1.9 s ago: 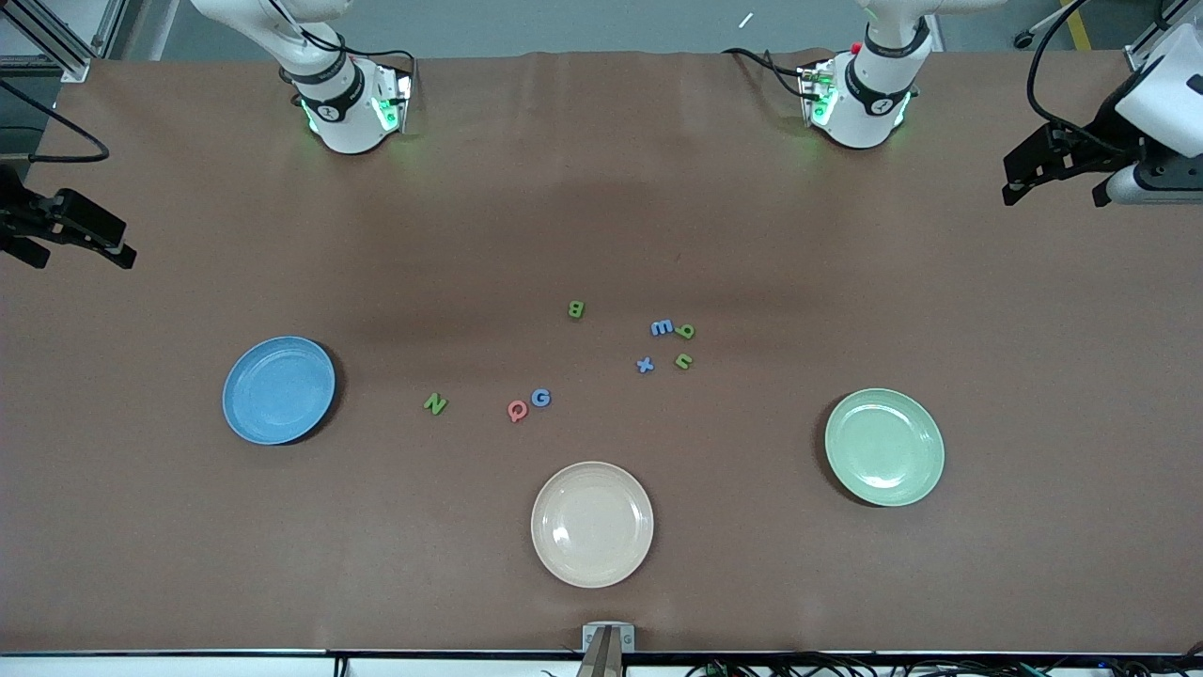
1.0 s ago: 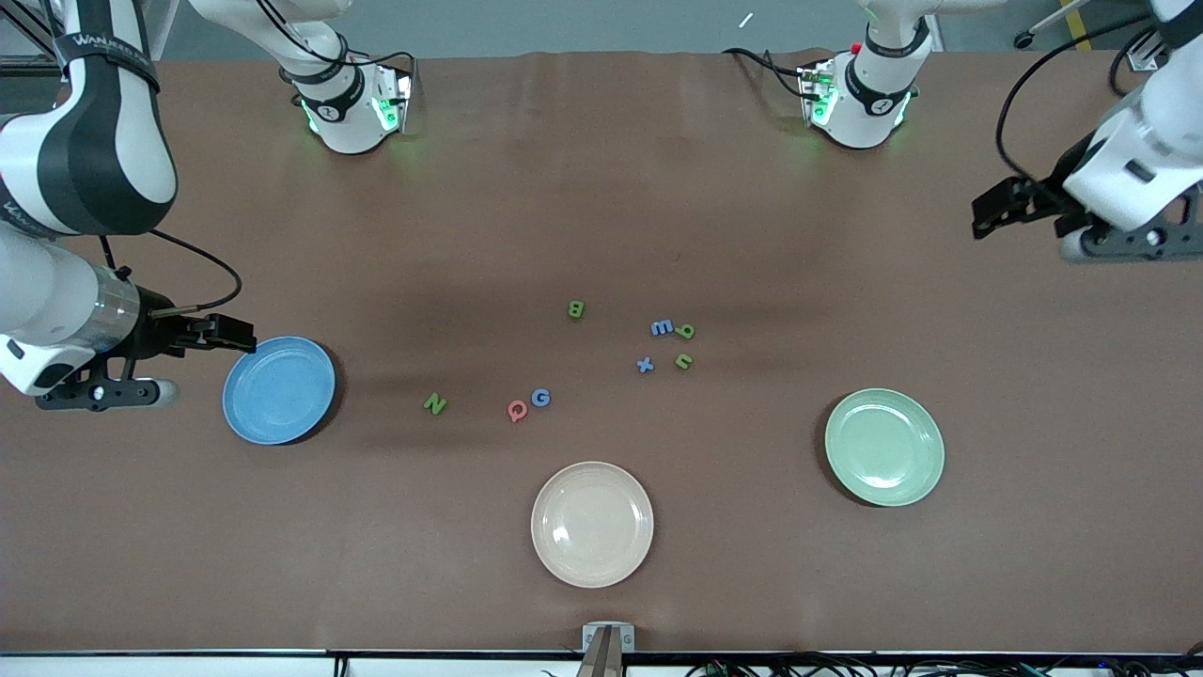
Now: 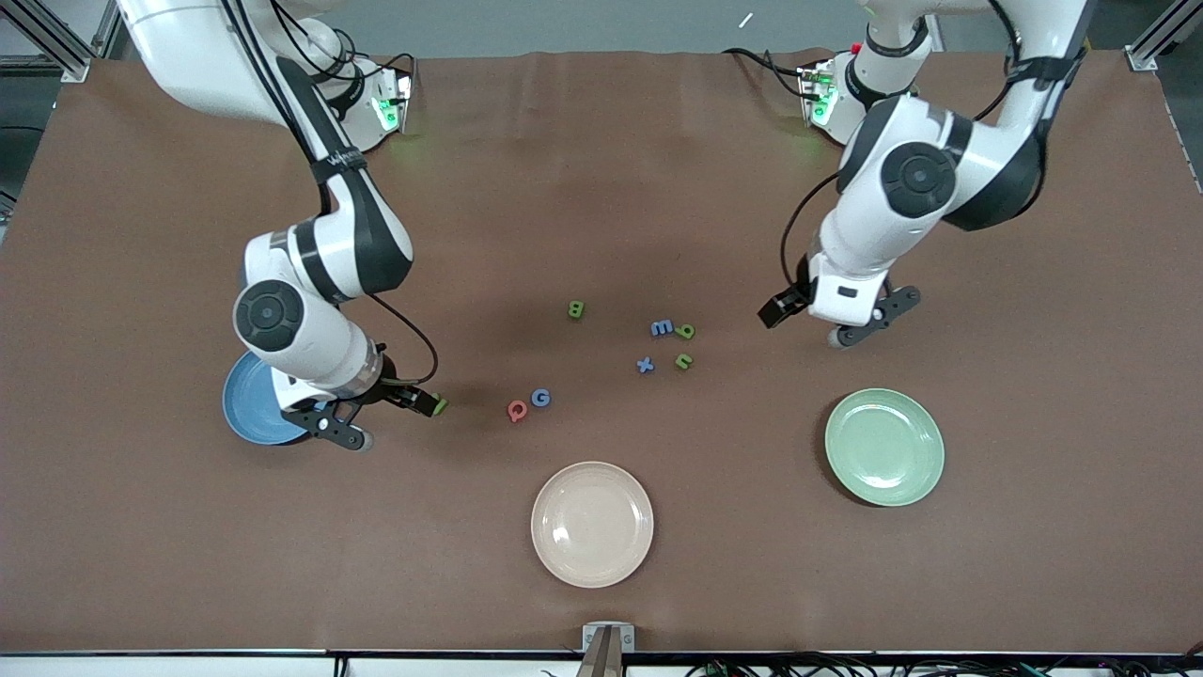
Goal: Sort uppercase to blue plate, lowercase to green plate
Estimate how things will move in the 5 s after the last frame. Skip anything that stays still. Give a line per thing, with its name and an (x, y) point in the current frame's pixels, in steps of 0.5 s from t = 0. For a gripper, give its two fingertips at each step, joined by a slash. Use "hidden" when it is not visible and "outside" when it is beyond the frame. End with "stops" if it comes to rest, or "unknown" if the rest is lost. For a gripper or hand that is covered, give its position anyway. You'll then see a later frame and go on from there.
green letter N: (434, 402) (434, 402) (434, 402) (434, 402) hidden hidden hidden hidden hidden (267, 418) (267, 418)
green letter p: (684, 331) (684, 331) hidden hidden hidden hidden hidden hidden hidden hidden (900, 433)
robot's left gripper: (771, 323)/(817, 294) (704, 334)/(740, 301) (675, 342)/(706, 310) (673, 346)/(697, 319) (675, 344)/(692, 325) (687, 348)/(696, 339) (767, 377)/(779, 368) (859, 407)/(873, 399) (898, 431)/(914, 424) (862, 434)/(909, 415) (800, 411)/(846, 398)
robot's right gripper: (379, 388)/(426, 409) (413, 390)/(456, 409) (424, 396)/(462, 412) (435, 403)/(451, 410) (428, 401)/(443, 407) (331, 413)/(348, 416) (251, 410)/(269, 408) (245, 415)/(277, 409) (317, 412)/(368, 413) (479, 348)/(529, 360) (550, 311)/(597, 316)

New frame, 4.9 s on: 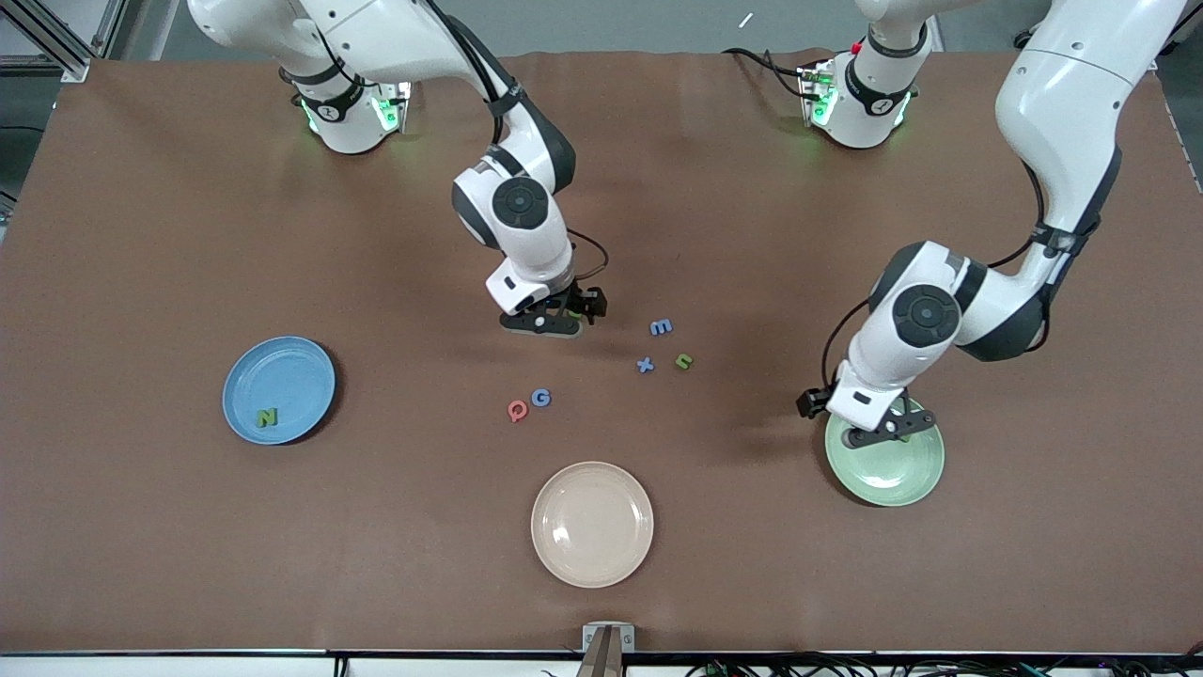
green letter u: (682, 359) (682, 359) (682, 359) hidden hidden hidden hidden hidden hidden hidden (874, 416)
robot's left gripper: (810, 414)/(857, 401) (723, 384)/(762, 367) (694, 371)/(720, 353) (670, 373)/(693, 354) (676, 375)/(697, 355) (676, 370)/(694, 353) (678, 366)/(688, 357) (706, 390)/(715, 380) (818, 413)/(830, 404) (876, 424)/(896, 410) (821, 425)/(863, 393)
robot's right gripper: (546, 314)/(594, 319) (559, 309)/(596, 312) (565, 310)/(591, 312) (574, 313)/(587, 314) (565, 327)/(578, 328) (476, 385)/(490, 384) (370, 413)/(384, 409) (290, 413)/(303, 407) (287, 395)/(312, 384) (288, 402)/(334, 386) (391, 375)/(440, 381)

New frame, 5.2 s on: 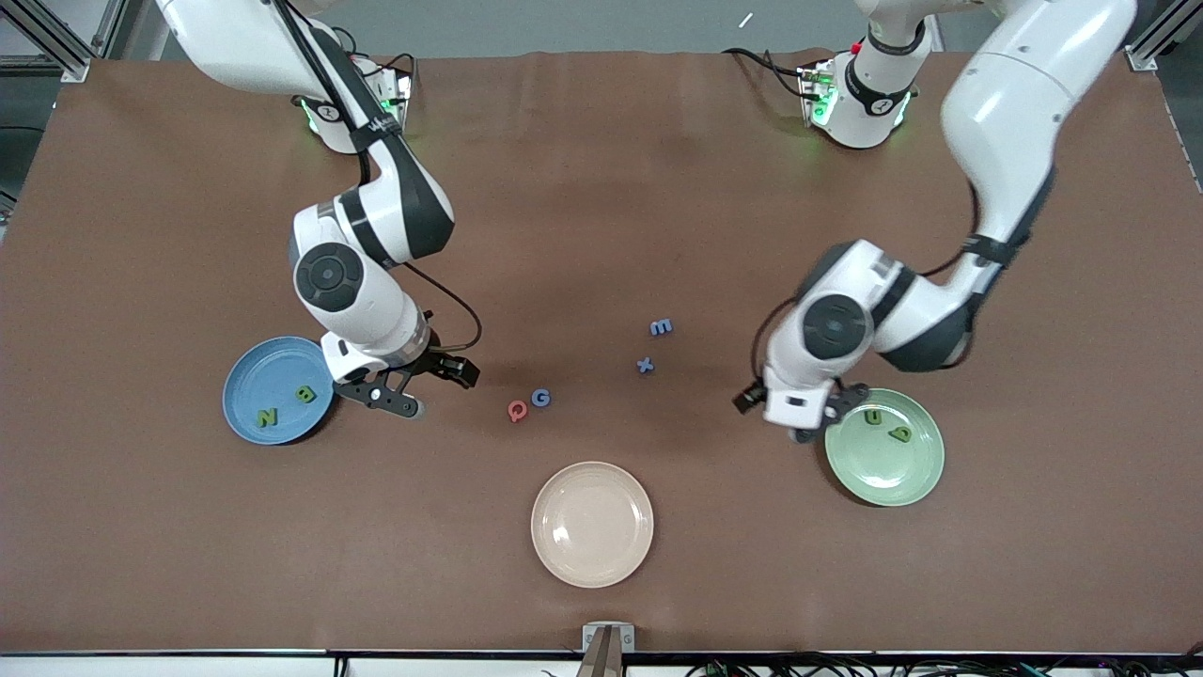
red letter Q: (517, 408) (517, 408) (517, 408) (517, 408) (517, 408) (518, 411) (518, 415) (516, 419) (515, 423) (480, 433) (410, 432)
blue letter x: (645, 365) (645, 365) hidden hidden hidden hidden hidden hidden hidden (868, 433) (868, 433)
robot's left gripper: (747, 400)/(789, 370) (658, 372)/(701, 350) (641, 367)/(674, 353) (632, 370)/(662, 358) (632, 370)/(658, 359) (641, 369)/(653, 364) (707, 404)/(719, 397) (822, 423)/(835, 416) (873, 426)/(888, 419) (858, 422)/(903, 401) (762, 373)/(809, 351)
robot's right gripper: (420, 367)/(467, 383) (481, 382)/(518, 407) (507, 381)/(544, 403) (510, 389)/(545, 407) (512, 399)/(540, 411) (515, 404)/(535, 412) (512, 405)/(532, 413) (515, 409)/(534, 417) (512, 416)/(528, 422) (475, 428)/(492, 435) (406, 423)/(426, 428)

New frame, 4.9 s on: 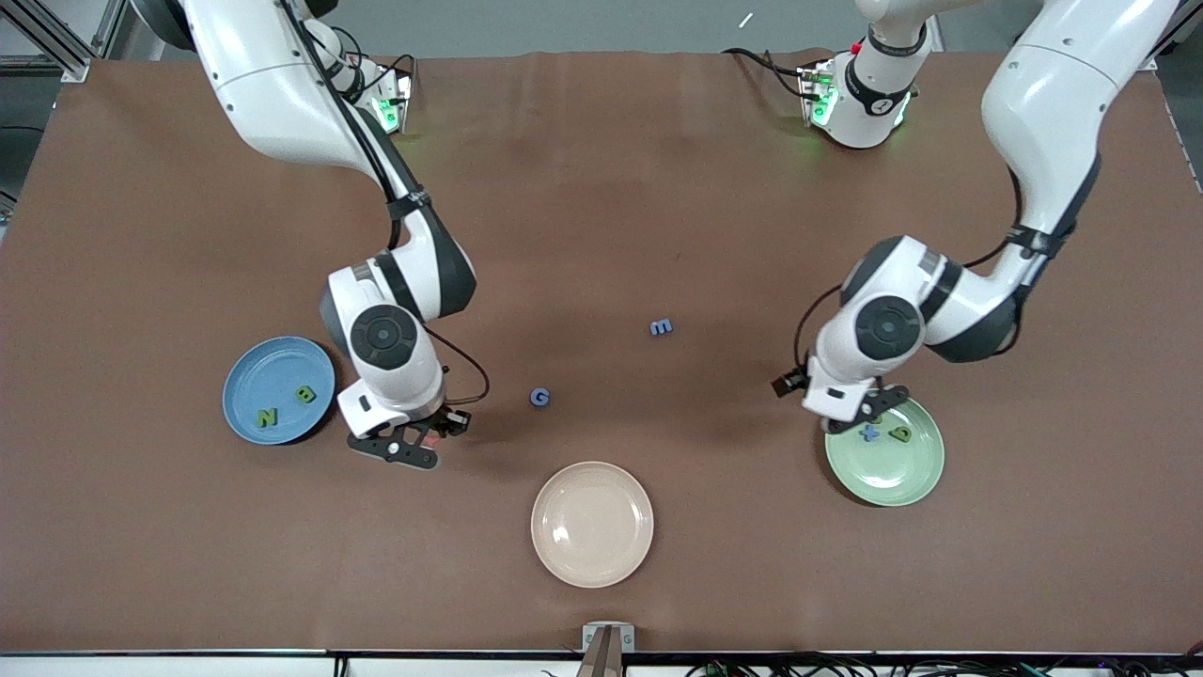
red letter Q: (430, 436) (359, 420) (295, 402) (270, 386) (278, 384) hidden (278, 384) stops
blue letter m: (660, 327) (660, 327) hidden hidden hidden hidden hidden hidden hidden hidden (885, 464)
robot's left gripper: (791, 389)/(837, 366) (686, 339)/(731, 327) (649, 332)/(691, 324) (646, 333)/(685, 322) (648, 332)/(681, 323) (655, 334)/(674, 329) (683, 371)/(702, 364) (775, 422)/(796, 417) (866, 446)/(888, 444) (877, 456)/(900, 455) (875, 462)/(919, 458)
robot's right gripper: (425, 426)/(444, 432) (350, 412)/(371, 414) (290, 393)/(310, 392) (255, 376)/(275, 372) (261, 389)/(306, 377) (354, 387)/(403, 386) (474, 358)/(522, 371) (523, 353)/(566, 369) (530, 367)/(575, 380) (510, 396)/(556, 406) (511, 394)/(556, 404)

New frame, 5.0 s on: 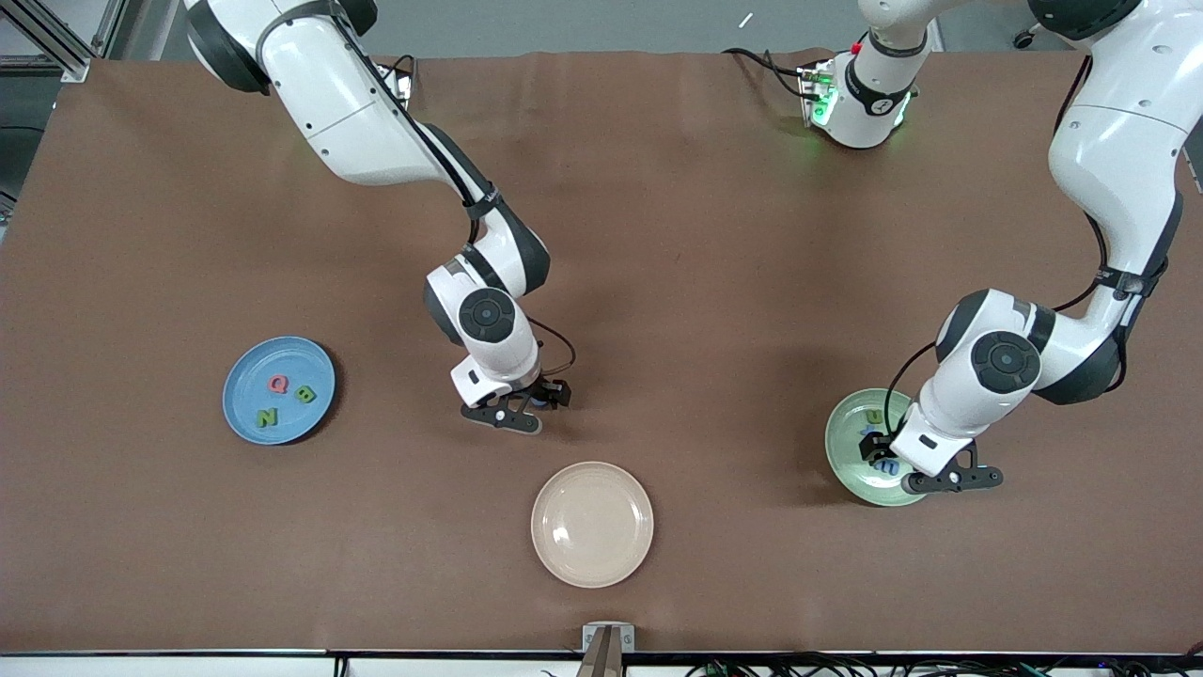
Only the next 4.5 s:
robot's left gripper: (875, 462)/(919, 458) (882, 470)/(939, 465) (908, 443)/(968, 430) (934, 409)/(998, 390) (959, 388)/(1027, 372) (974, 361)/(1045, 346) (964, 309)/(1040, 294) (996, 264)/(1074, 253) (1004, 225)/(1083, 215) (995, 209)/(1072, 200)
robot's right gripper: (511, 394)/(556, 404) (524, 395)/(558, 402) (535, 399)/(552, 402) (448, 427)/(467, 429) (319, 433)/(338, 431) (285, 398)/(302, 393) (243, 398)/(287, 387) (139, 375)/(204, 362) (64, 301)/(139, 303) (48, 271)/(124, 273)

